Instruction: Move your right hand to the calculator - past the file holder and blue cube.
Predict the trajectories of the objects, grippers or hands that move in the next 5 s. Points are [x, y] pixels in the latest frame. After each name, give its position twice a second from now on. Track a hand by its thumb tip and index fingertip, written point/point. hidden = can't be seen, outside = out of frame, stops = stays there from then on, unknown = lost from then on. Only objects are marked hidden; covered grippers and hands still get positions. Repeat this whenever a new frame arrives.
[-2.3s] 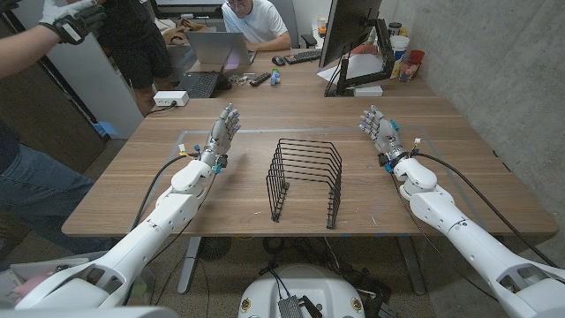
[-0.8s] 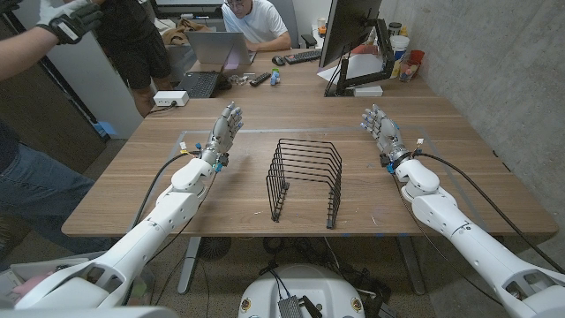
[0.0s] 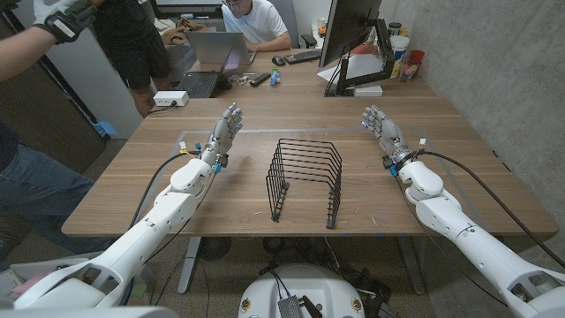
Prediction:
right robot hand: [376, 112]/[373, 106] [378, 110]/[375, 105] [380, 108]/[377, 103] [382, 107]/[379, 102] [386, 107]/[383, 102] [390, 108]/[387, 102] [392, 109]/[389, 104] [394, 110]/[392, 105] [395, 112]/[394, 106] [397, 115]/[397, 108] [399, 118]/[400, 111]
gloved human hand: [71, 1]/[90, 0] [71, 1]/[89, 0] [71, 0]/[88, 0] [70, 0]/[86, 0] [70, 0]/[86, 0] [69, 0]/[86, 0] [68, 0]/[85, 0] [66, 0]/[84, 0] [65, 1]/[83, 0] [63, 1]/[81, 1] [60, 2]/[77, 1]
bare human hand: outside outside outside outside outside outside [151, 32]/[156, 38] [146, 43]/[151, 50] [138, 61]/[141, 70] stops

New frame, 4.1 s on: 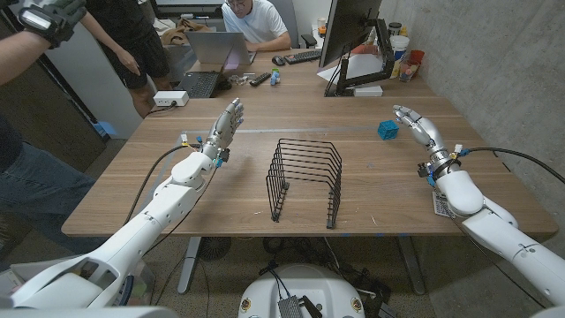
right robot hand: [395, 112]/[395, 106] [398, 115]/[398, 109] [400, 118]/[401, 111] [403, 121]/[404, 115] [405, 125]/[406, 118] [405, 130]/[408, 123] [407, 134]/[411, 126] [410, 139]/[414, 131] [412, 143]/[416, 135] [413, 148]/[419, 139] [414, 153]/[421, 144]
gloved human hand: [64, 1]/[83, 0] [62, 2]/[80, 1] [60, 2]/[77, 1] [58, 4]/[74, 3] [55, 5]/[72, 6] [52, 8]/[70, 9] [51, 11]/[69, 12] [50, 15]/[68, 17] [49, 19]/[67, 21] [49, 23]/[67, 25] [50, 28]/[68, 29]

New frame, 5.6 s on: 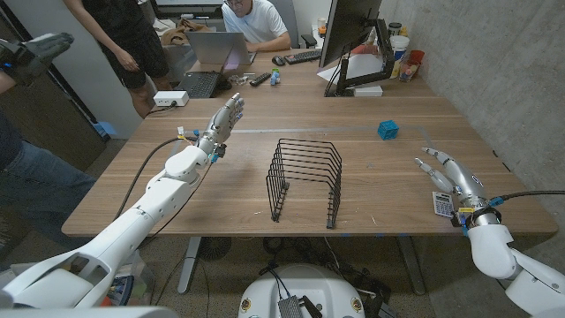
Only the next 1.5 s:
right robot hand: [415, 158]/[423, 148] [419, 163]/[426, 154] [418, 171]/[426, 160] [419, 176]/[427, 165]
gloved human hand: [53, 34]/[71, 35] [55, 41]/[72, 42] [57, 49]/[75, 49] [61, 54]/[78, 54]

